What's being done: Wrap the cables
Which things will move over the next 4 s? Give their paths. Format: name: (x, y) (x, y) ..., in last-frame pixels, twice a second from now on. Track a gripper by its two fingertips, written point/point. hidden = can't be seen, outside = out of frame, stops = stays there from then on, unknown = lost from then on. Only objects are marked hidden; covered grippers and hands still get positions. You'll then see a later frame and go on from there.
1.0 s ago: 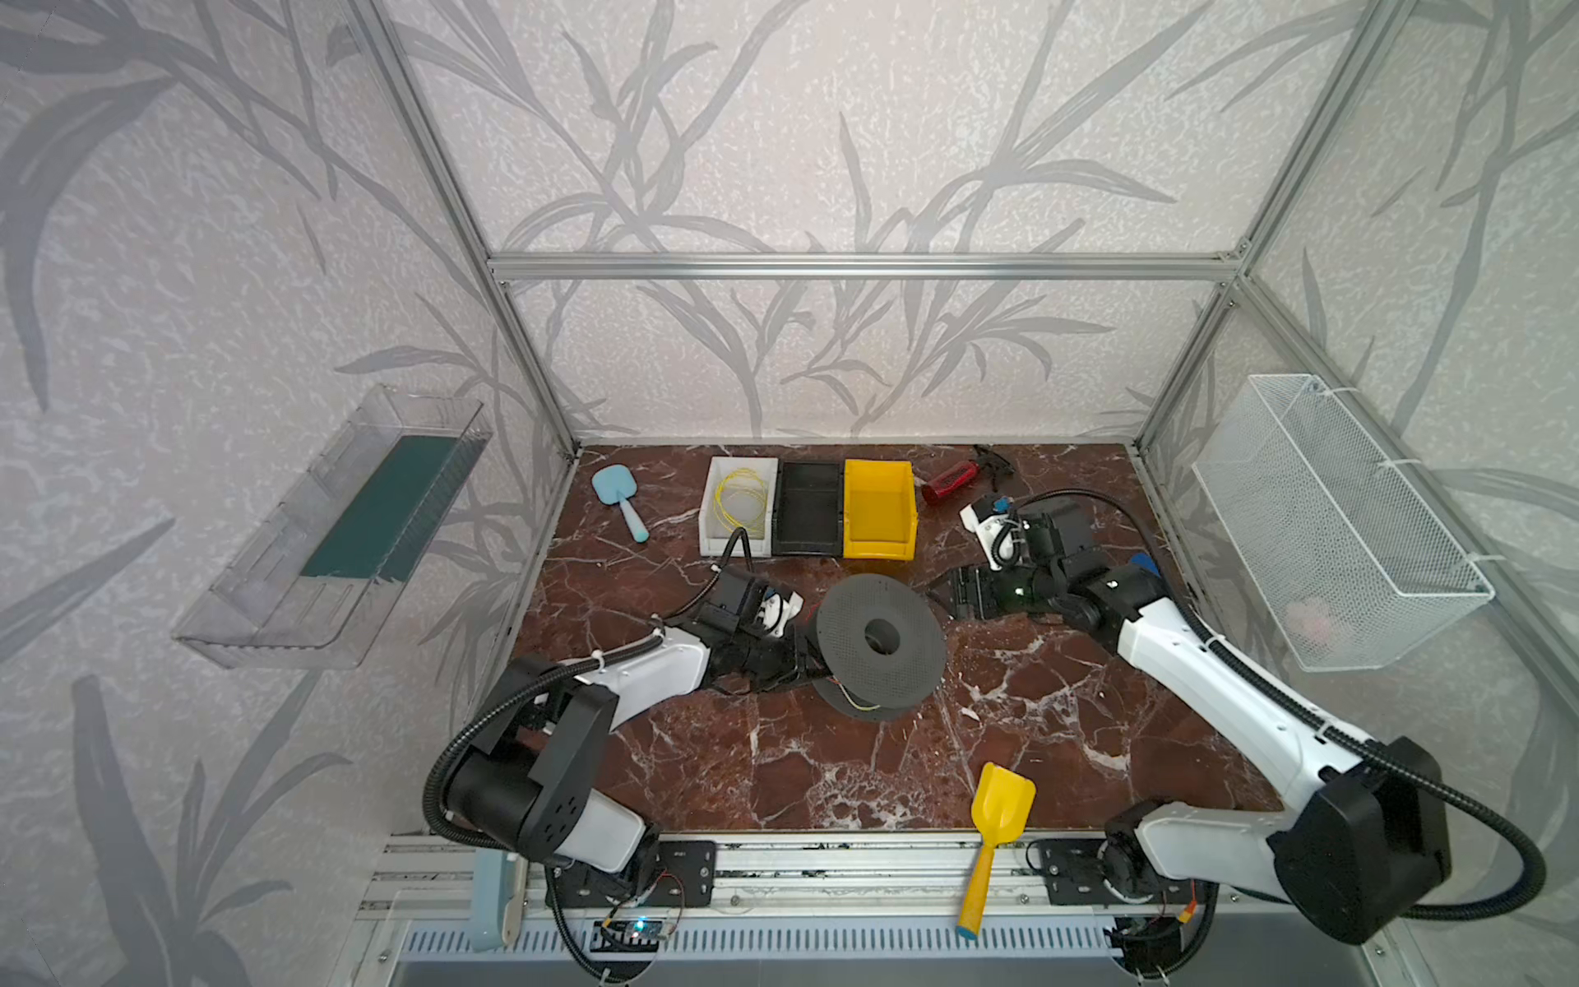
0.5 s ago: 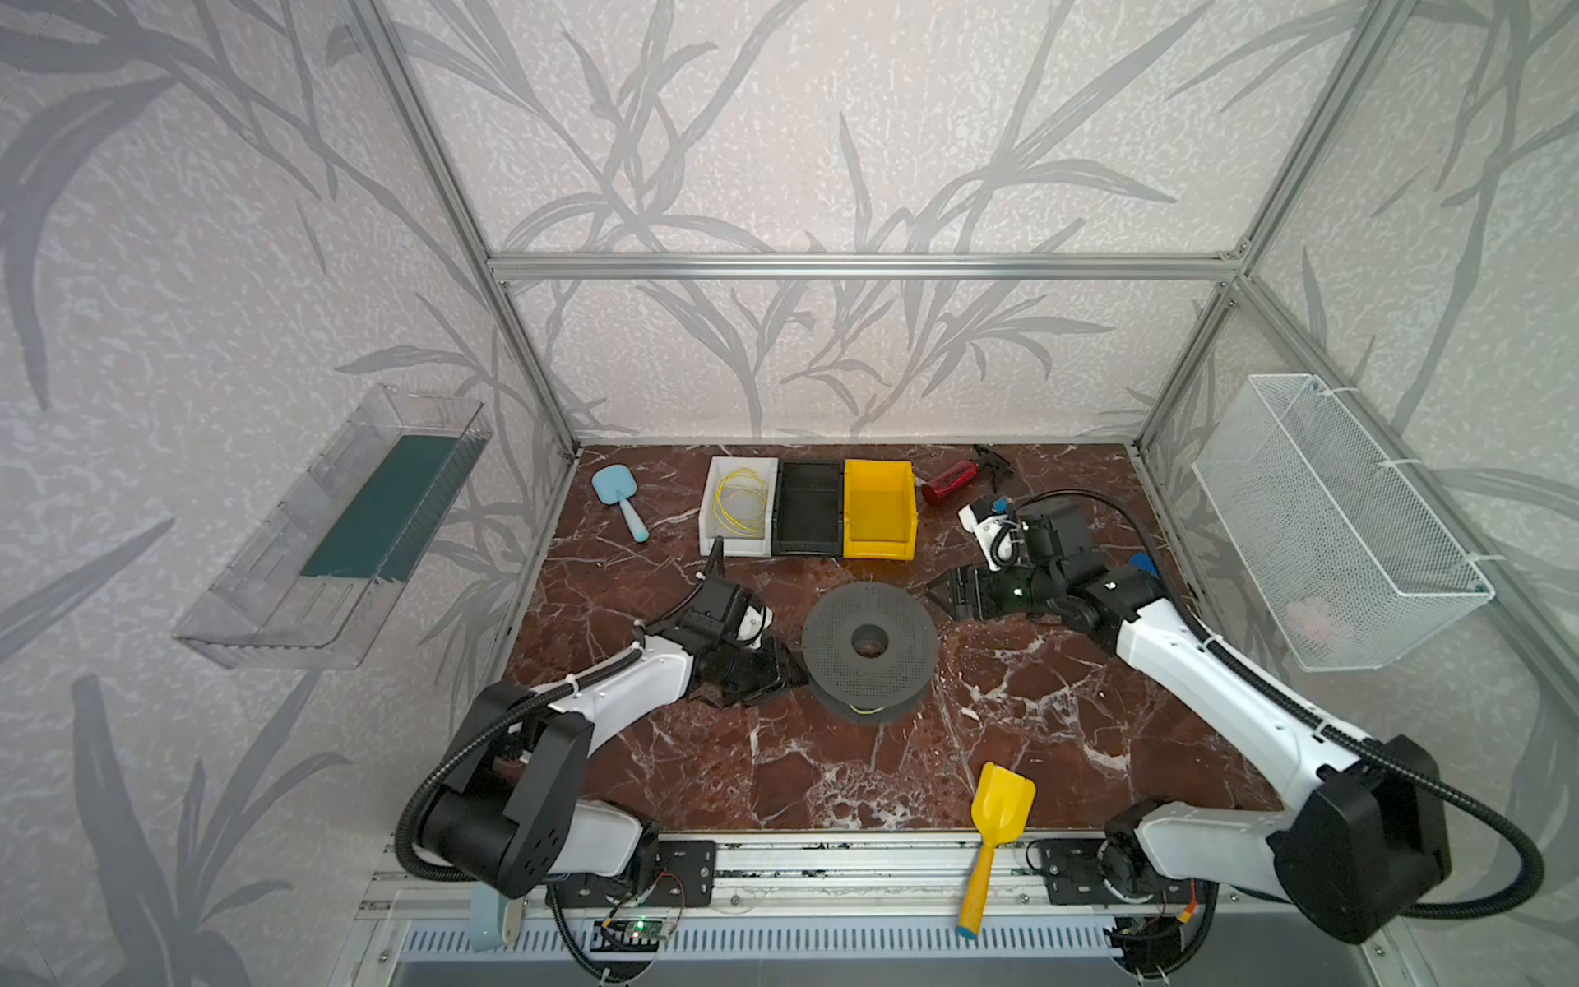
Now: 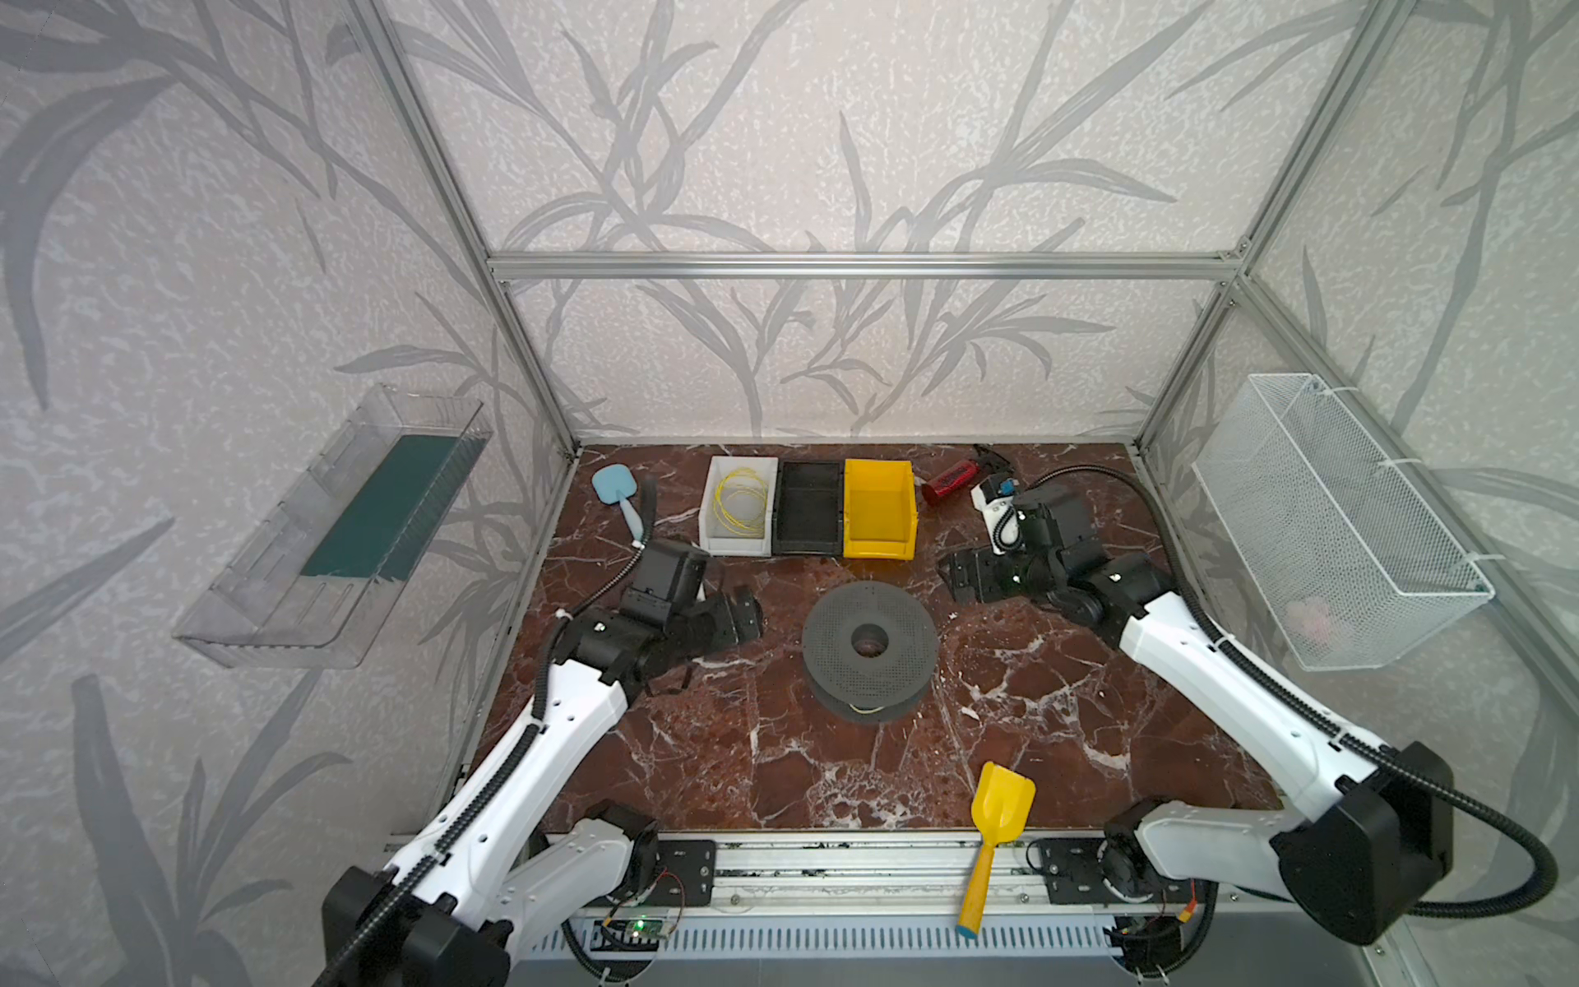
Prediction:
robot's left gripper: (699, 638)/(759, 617) (616, 575)/(681, 562) (604, 599)/(665, 586) (604, 584)/(663, 570) stops
robot's right gripper: (939, 566)/(991, 555) (1021, 535)/(1088, 521) (1034, 585)/(1096, 582) (1020, 580)/(1078, 577) stops

